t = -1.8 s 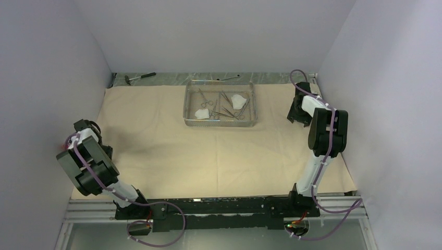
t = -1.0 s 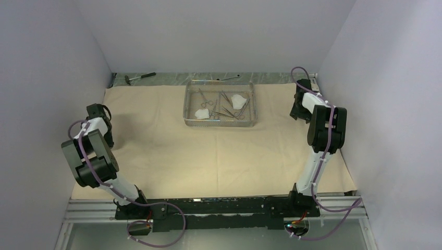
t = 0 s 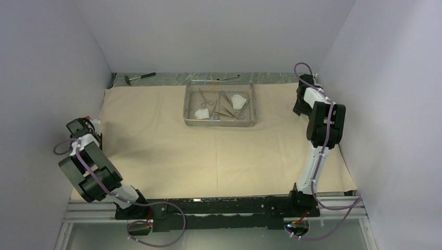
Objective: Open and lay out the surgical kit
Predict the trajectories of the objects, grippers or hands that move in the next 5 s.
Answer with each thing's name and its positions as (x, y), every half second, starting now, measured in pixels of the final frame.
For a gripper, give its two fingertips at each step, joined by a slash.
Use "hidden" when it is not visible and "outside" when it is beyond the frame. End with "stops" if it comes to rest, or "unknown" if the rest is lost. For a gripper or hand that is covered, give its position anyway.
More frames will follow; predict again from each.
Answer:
robot's left gripper: (86, 156)/(95, 155) (112, 111)/(120, 111) (123, 107)/(130, 109) (113, 106)/(121, 108) (113, 102)/(123, 103) (117, 98)/(126, 97) (122, 99)/(131, 99) (114, 96)/(125, 96) (114, 87)/(124, 85) (135, 134)/(140, 132) (128, 156)/(131, 154)
robot's right gripper: (301, 116)/(310, 119) (295, 107)/(305, 110) (290, 105)/(301, 108) (291, 108)/(303, 110) (289, 104)/(301, 106) (288, 97)/(301, 98) (294, 95)/(308, 94) (300, 95)/(313, 94) (300, 90)/(312, 93) (287, 135)/(296, 139) (289, 144)/(297, 148)

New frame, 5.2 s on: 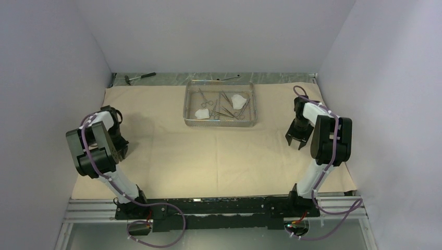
white gauze pad: (239, 102) (239, 102) (239, 102) (239, 102) (239, 102) (239, 102) (239, 102) (240, 103) (240, 102) (240, 98) (245, 89)
robot's left gripper: (120, 160)/(123, 158) (109, 172)/(110, 171) (103, 158)/(107, 154) (85, 123)/(104, 110) (100, 109)/(118, 98) (156, 110)/(168, 103) (164, 110)/(177, 104) (164, 112)/(176, 108) (163, 115)/(175, 111) stops
robot's right gripper: (291, 145)/(299, 149) (297, 146)/(305, 150) (300, 131)/(309, 136) (292, 97)/(306, 104) (256, 90)/(268, 92) (239, 102)/(247, 101) (235, 99)/(242, 96) (234, 102)/(241, 97) (236, 100)/(240, 98) (237, 95)/(239, 94) (242, 86)/(243, 86)

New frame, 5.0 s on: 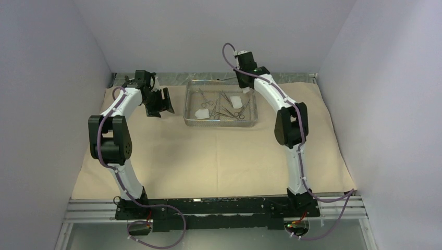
white gauze pad: (245, 88) (281, 127) (284, 146) (283, 155) (282, 164) stops
white gauze pad: (236, 102) (236, 102) (236, 102) (236, 102) (236, 102) (236, 102) (237, 102) (237, 103) (244, 112) (256, 130) (266, 157)
robot's left gripper: (161, 116)/(174, 112) (159, 114)/(172, 110) (157, 116)/(170, 112) (154, 117)/(168, 113) (153, 114)/(167, 110) (152, 111)/(166, 107) (156, 116)/(169, 111) (156, 116)/(169, 111) (156, 116)/(169, 111) (157, 116)/(171, 112) (159, 122)/(172, 117)
robot's right gripper: (243, 84)/(244, 84) (280, 123)/(281, 123) (287, 155)/(288, 155) (282, 162)/(286, 161) (267, 132)/(279, 132) (237, 96)/(247, 96) (235, 99)/(243, 99) (236, 100)/(240, 100) (237, 98)/(238, 98) (251, 96)/(251, 96) (268, 151)/(268, 152)

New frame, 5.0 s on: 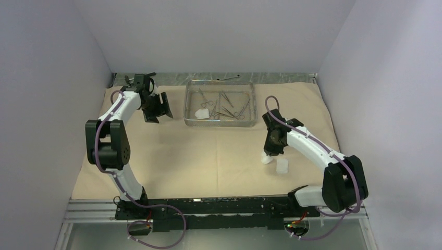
white gauze pad: (202, 114) (202, 114) (202, 114) (202, 114) (202, 114) (202, 113) (201, 110) (204, 106) (225, 125) (247, 153) (258, 168)
robot's right gripper: (269, 154)/(269, 154) (270, 159)/(274, 160) (265, 141)/(274, 143) (220, 104)/(228, 104) (206, 111)/(213, 111) (205, 113)/(209, 112) (206, 110)/(206, 110) (204, 99)/(204, 99) (233, 126)/(233, 126) (249, 151)/(249, 151) (257, 164)/(257, 164)

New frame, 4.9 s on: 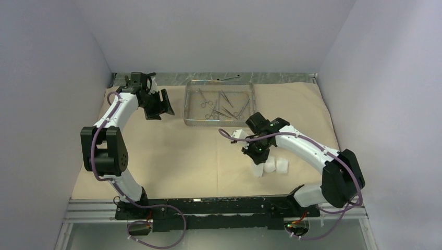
steel tweezers: (227, 99) (227, 99) (227, 99) (227, 99) (227, 99) (227, 99) (227, 99) (227, 99) (228, 101) (232, 106) (235, 124)
robot's right gripper: (256, 163)/(256, 163) (257, 159)/(257, 159) (254, 164)/(259, 147) (252, 114)/(269, 103) (232, 94)/(242, 91) (224, 101)/(231, 98) (224, 100)/(228, 99) (224, 100)/(227, 99) (227, 100)/(227, 100) (231, 93)/(231, 93) (235, 134)/(235, 134)

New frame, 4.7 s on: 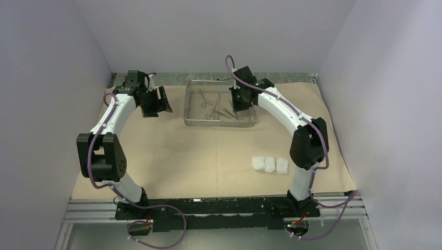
steel tweezers: (234, 109) (235, 139) (237, 161) stops
steel tweezers: (223, 114) (223, 114) (223, 114) (223, 114) (223, 114) (223, 114) (223, 114) (223, 111) (222, 102) (221, 93) (219, 112)
robot's left gripper: (158, 115)/(172, 110) (161, 117)/(173, 113) (160, 118)/(173, 113) (159, 118)/(172, 114) (158, 105)/(171, 101) (162, 93)/(173, 89) (160, 94)/(172, 89) (159, 96)/(171, 92) (159, 97)/(171, 93) (159, 98)/(171, 94) (159, 108)/(171, 103)
robot's right gripper: (234, 111)/(234, 111) (239, 150)/(239, 150) (237, 164)/(237, 164) (231, 157)/(240, 156) (230, 98)/(241, 98) (221, 93)/(230, 92) (218, 109)/(224, 105) (220, 117)/(223, 113) (221, 112)/(221, 112) (216, 93)/(216, 93) (217, 106)/(217, 106)

